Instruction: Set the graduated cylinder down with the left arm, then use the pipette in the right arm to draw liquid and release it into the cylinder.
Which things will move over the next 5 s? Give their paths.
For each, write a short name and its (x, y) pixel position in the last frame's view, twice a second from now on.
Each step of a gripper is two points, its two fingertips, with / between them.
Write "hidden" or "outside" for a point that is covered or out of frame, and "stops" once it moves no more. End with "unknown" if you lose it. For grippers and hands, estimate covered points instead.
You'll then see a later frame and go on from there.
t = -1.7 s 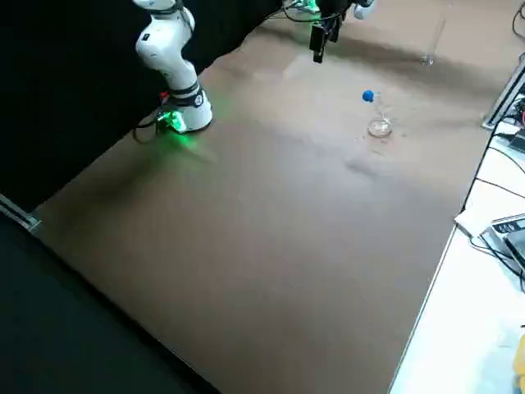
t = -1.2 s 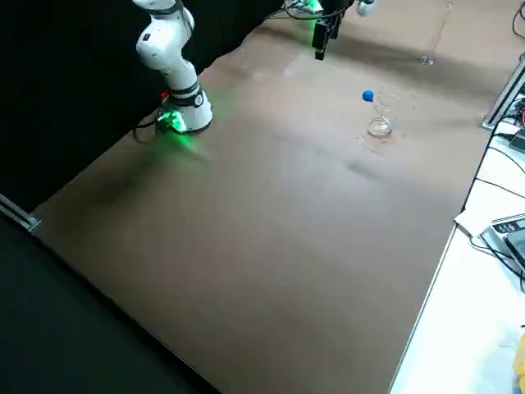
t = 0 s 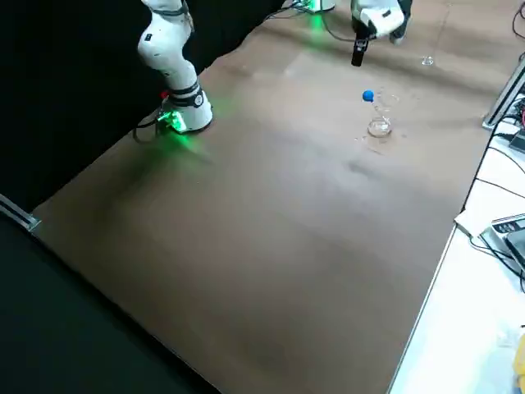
glass graduated cylinder: (437, 34) (437, 34) (437, 34) (437, 34) (437, 34) (437, 34) (437, 34) (437, 33) (431, 38) (423, 47) (415, 55)
left gripper: (356, 65)/(365, 44) (360, 91)/(367, 71) (362, 97)/(369, 80) (364, 101)/(370, 87) (366, 104)/(371, 94) stops
right gripper: outside outside outside outside (425, 35)/(447, 41) (425, 39)/(442, 43) (426, 42)/(436, 45) (427, 43)/(435, 45) (422, 48)/(430, 50) (415, 55)/(422, 58) (407, 63)/(414, 67)

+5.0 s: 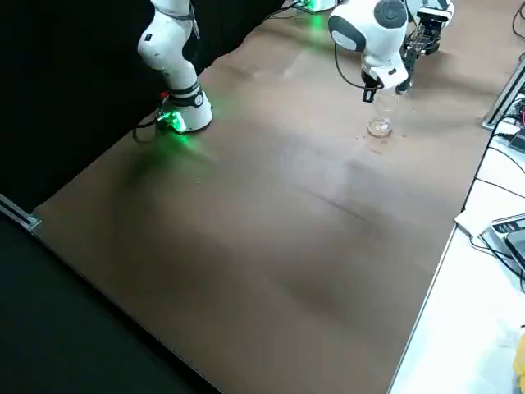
glass pipette with blue bulb: (377, 106) (378, 102) (380, 99) (381, 95) (381, 86) (381, 77) (383, 68) (387, 58) (389, 41) (392, 24) (398, 14)
left gripper: (367, 101)/(371, 96) (370, 97)/(373, 92) (373, 93)/(376, 87) (375, 88)/(378, 82) (375, 79)/(378, 73) (375, 70)/(379, 64) (376, 61)/(380, 55) (378, 51)/(382, 45) (382, 36)/(385, 29) (385, 21)/(388, 14) (388, 13)/(391, 7)
right gripper: (407, 63)/(414, 67) (407, 64)/(416, 67) (407, 64)/(418, 67) (409, 64)/(421, 66) (428, 44)/(437, 45) (447, 24)/(454, 23) (459, 12)/(463, 11) outside outside outside outside

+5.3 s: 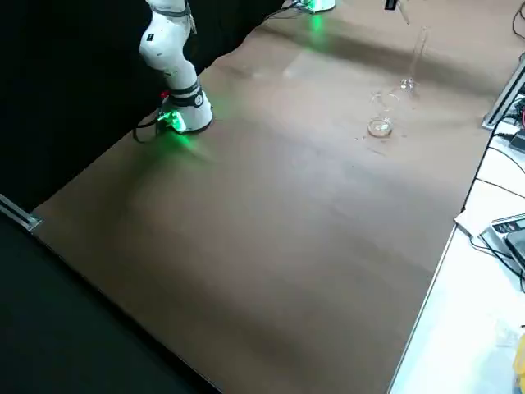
glass pipette with blue bulb: (400, 8) (407, 7) (414, 5) (416, 6) (416, 8) (415, 9) stops
left gripper: (390, 9)/(393, 3) (395, 6)/(398, 2) (400, 3)/(404, 1) (402, 3)/(406, 1) (402, 6)/(406, 2) (402, 8)/(406, 3) (401, 10)/(405, 4) stops

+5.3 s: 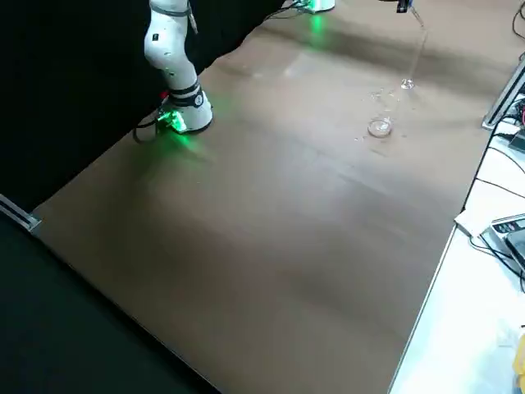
glass pipette with blue bulb: (414, 13) (414, 13) (414, 13) (414, 13) (413, 14) (413, 14) (412, 10) (412, 12) (411, 15) (411, 21) (412, 39)
left gripper: (401, 12)/(404, 7) (401, 13)/(405, 7) (401, 13)/(405, 7) (401, 13)/(405, 8) (400, 14)/(404, 8) (399, 15)/(404, 9) (399, 15)/(404, 9) (399, 17)/(403, 11) (399, 19)/(403, 13) (399, 24)/(403, 18) (398, 39)/(403, 32)

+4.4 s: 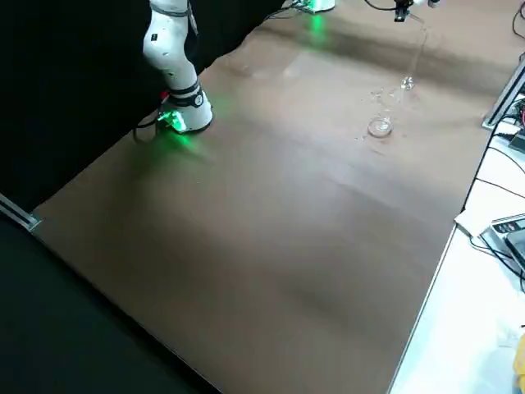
glass pipette with blue bulb: (411, 17) (411, 36) (407, 55) (398, 71) (389, 79) (381, 87) (377, 93) (376, 99) (374, 104) stops
left gripper: (399, 21)/(403, 15) (398, 36)/(403, 29) (396, 51)/(401, 45) (390, 65)/(395, 59) (383, 72)/(387, 66) (376, 80)/(380, 73) (370, 78)/(375, 68) (364, 71)/(370, 57) (359, 64)/(366, 46) (347, 56)/(355, 36) (331, 57)/(342, 35)

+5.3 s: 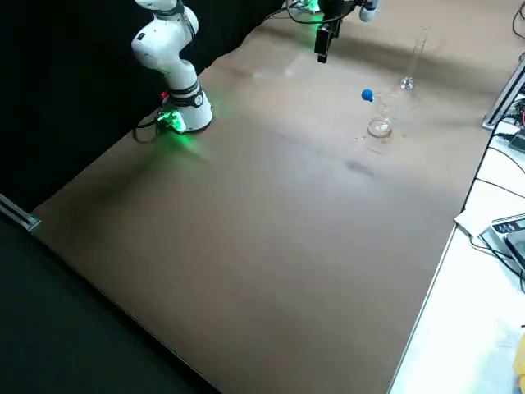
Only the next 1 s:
left gripper: (322, 62)/(334, 39) (316, 63)/(330, 40) (311, 64)/(326, 42)

